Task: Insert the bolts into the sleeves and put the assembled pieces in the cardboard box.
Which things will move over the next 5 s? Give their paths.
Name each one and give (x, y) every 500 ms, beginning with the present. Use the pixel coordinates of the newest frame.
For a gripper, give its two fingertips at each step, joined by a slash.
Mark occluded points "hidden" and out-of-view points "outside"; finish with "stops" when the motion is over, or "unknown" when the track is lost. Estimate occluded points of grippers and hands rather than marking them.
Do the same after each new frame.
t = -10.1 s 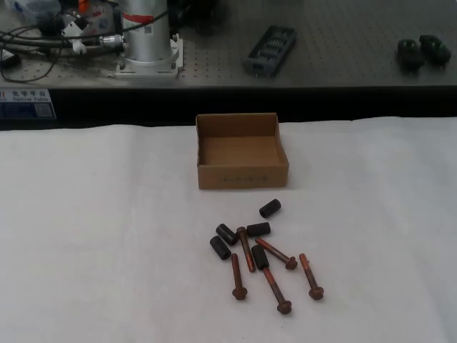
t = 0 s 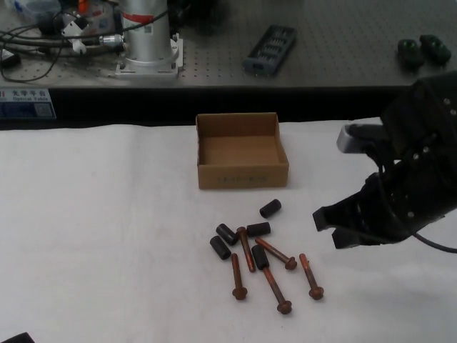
copper-colored bolt: (311, 278) (311, 278) (311, 278) (312, 278) (314, 278) (318, 277) (323, 275) (320, 276) (314, 275) (318, 279) (336, 294)
right gripper: (335, 238)/(338, 244) (321, 252)/(325, 258) (307, 267)/(312, 272) (305, 274)/(312, 279) (306, 282)/(316, 284) (316, 284)/(324, 277) (327, 281)/(325, 270) (326, 277)/(316, 271) (320, 275)/(307, 273) (324, 280)/(309, 277) (336, 302)/(326, 290)

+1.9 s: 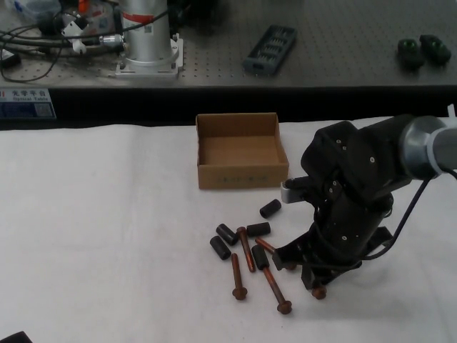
copper-colored bolt: (313, 278) (316, 278) (323, 274) (323, 276) (314, 275) (313, 275) (331, 290) (349, 305) (358, 316) stops
right gripper: (304, 281)/(313, 286) (311, 284)/(323, 279) (327, 282)/(327, 270) (328, 278)/(319, 270) (320, 275)/(308, 274) (321, 274)/(304, 273) (333, 296)/(322, 286) (345, 319)/(339, 300) (323, 276)/(317, 266) (354, 290)/(329, 272) (362, 316)/(342, 291)

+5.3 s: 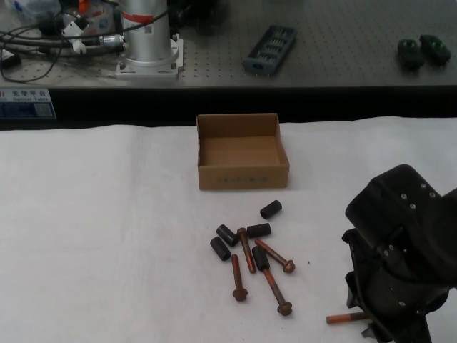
copper-colored bolt: (358, 316) (358, 316) (358, 317) (359, 304) (359, 272) (359, 239) (379, 244) (397, 246) (393, 251) stops
left gripper: outside outside outside outside outside (44, 303)/(39, 310) (146, 247)/(136, 257) (218, 244)/(192, 259) (227, 247)/(205, 262) (231, 244)/(208, 258) (231, 247)/(210, 261)
right gripper: (363, 334)/(349, 305) (362, 332)/(351, 308) (360, 329)/(352, 310) (358, 313)/(353, 298) (356, 275)/(352, 264) (354, 238)/(351, 231) (370, 237)/(369, 231) (386, 241)/(387, 235) (380, 247)/(382, 241) stops

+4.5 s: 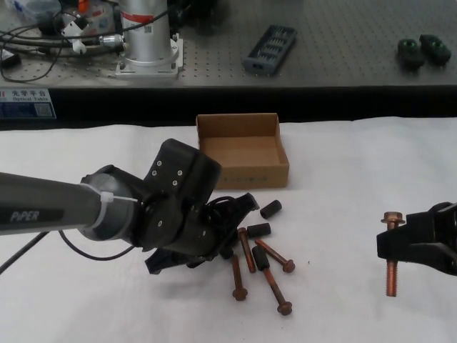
copper-colored bolt: (392, 252) (392, 252) (392, 252) (393, 251) (394, 243) (369, 233) (293, 198) (227, 168) (210, 155) (207, 146) (204, 146)
black cylindrical sleeve: (222, 248) (221, 249) (221, 248) (221, 248) (222, 266) (207, 261) (191, 261) (184, 246) (183, 226) (184, 213) (185, 209)
left gripper: (231, 244)/(208, 258) (231, 247)/(210, 261) (230, 246)/(213, 257) (228, 246)/(216, 254) (229, 262)/(216, 270) (214, 254)/(211, 262) (199, 255)/(197, 263) (192, 243)/(189, 250) (191, 223)/(188, 229) (192, 211)/(189, 217) (192, 207)/(190, 212)
right gripper: (379, 248)/(381, 242) (379, 248)/(381, 242) (380, 247)/(382, 242) (380, 247)/(382, 241) (381, 238)/(383, 233) (356, 229)/(358, 224) (282, 192)/(285, 188) (217, 159)/(221, 157) (199, 146)/(203, 144) (196, 137)/(200, 136) (193, 138)/(197, 136)

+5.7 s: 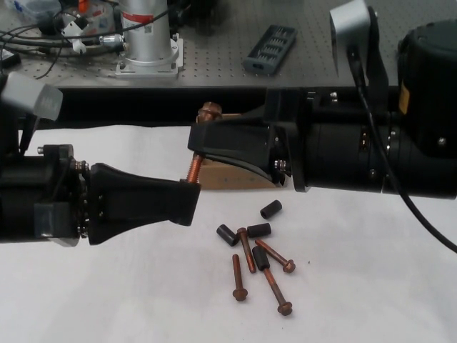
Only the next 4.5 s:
copper-colored bolt: (200, 146) (196, 149) (194, 154) (192, 160) (188, 174) (188, 169) (175, 149) (180, 135) (213, 124) (239, 124)
black cylindrical sleeve: (185, 202) (184, 201) (184, 199) (184, 195) (185, 192) (185, 188) (178, 138) (181, 124) (215, 114) (239, 117)
left gripper: (193, 200)/(190, 205) (192, 199)/(189, 204) (192, 197)/(189, 201) (192, 193)/(189, 197) (193, 190)/(190, 194) (193, 186)/(190, 190) (186, 138)/(182, 139) (189, 124)/(185, 124) (222, 113)/(219, 114) (245, 115)/(243, 118)
right gripper: (189, 138)/(193, 136) (184, 143)/(189, 141) (180, 147)/(186, 144) (176, 150)/(187, 144) (166, 148)/(190, 140) (166, 148)/(190, 137) (174, 183)/(200, 170) (212, 187)/(232, 175) (320, 181)/(329, 176) (337, 181)/(342, 177)

